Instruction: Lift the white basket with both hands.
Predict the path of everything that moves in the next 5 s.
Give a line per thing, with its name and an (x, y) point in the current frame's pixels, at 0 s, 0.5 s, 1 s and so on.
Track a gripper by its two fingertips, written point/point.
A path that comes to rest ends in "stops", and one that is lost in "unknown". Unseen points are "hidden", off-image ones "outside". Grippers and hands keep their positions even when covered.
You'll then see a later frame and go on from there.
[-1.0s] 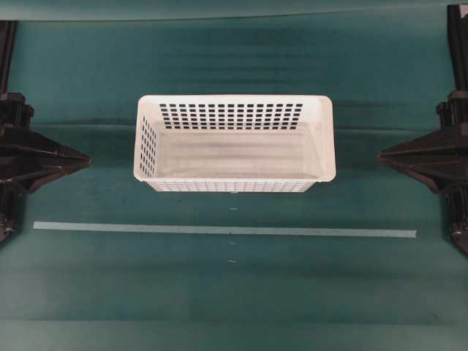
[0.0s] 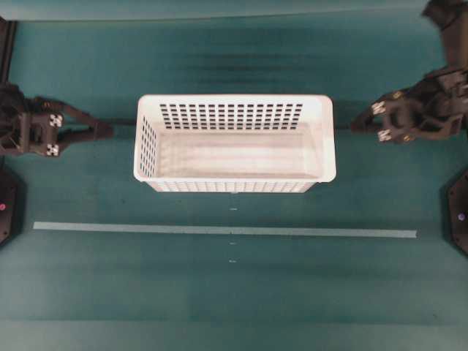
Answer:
white perforated plastic basket: (235, 143) (235, 143) (235, 143) (235, 143) (235, 143) (235, 142) (236, 142) (237, 142) (236, 140) (235, 136) (233, 159)
robot's left gripper: (116, 128)/(116, 128) (109, 138)/(109, 138) (131, 135)/(131, 135) (128, 132)/(150, 135) (122, 137)/(168, 144) (138, 150)/(182, 155) (144, 151)/(186, 156) (169, 151)/(173, 151) (166, 150)/(170, 150) (163, 143)/(167, 143) (161, 166)/(164, 166)
robot's right gripper: (350, 124)/(350, 124) (349, 128)/(349, 128) (343, 123)/(343, 123) (311, 120)/(335, 114) (292, 126)/(340, 121) (289, 149)/(335, 147) (293, 149)/(337, 148) (309, 150)/(317, 150) (307, 148)/(316, 148) (309, 147)/(317, 147) (306, 168)/(315, 168)

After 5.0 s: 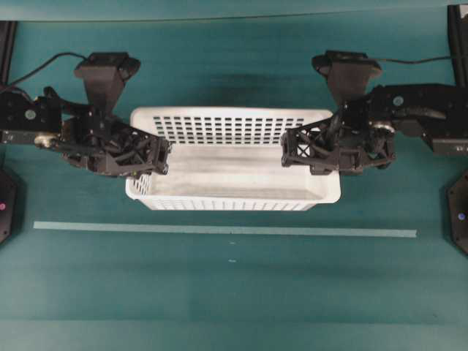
white perforated plastic basket: (233, 159) (231, 189) (233, 208) (233, 216) (233, 217) (233, 219) stops
robot's left gripper: (161, 166)/(164, 166) (155, 197)/(158, 198) (156, 218)/(159, 218) (157, 226)/(160, 227) (156, 227)/(160, 228) (156, 228)/(159, 229) (156, 228)/(161, 229) (138, 222)/(179, 231) (130, 200)/(167, 203) (117, 170)/(137, 179) (119, 147)/(123, 180)
robot's right gripper: (306, 169)/(315, 169) (305, 202)/(315, 202) (310, 222)/(319, 222) (309, 228)/(318, 227) (307, 228)/(316, 228) (305, 227)/(314, 227) (291, 231)/(330, 226) (286, 220)/(332, 216) (310, 203)/(360, 202) (294, 177)/(328, 167) (305, 174)/(314, 131)

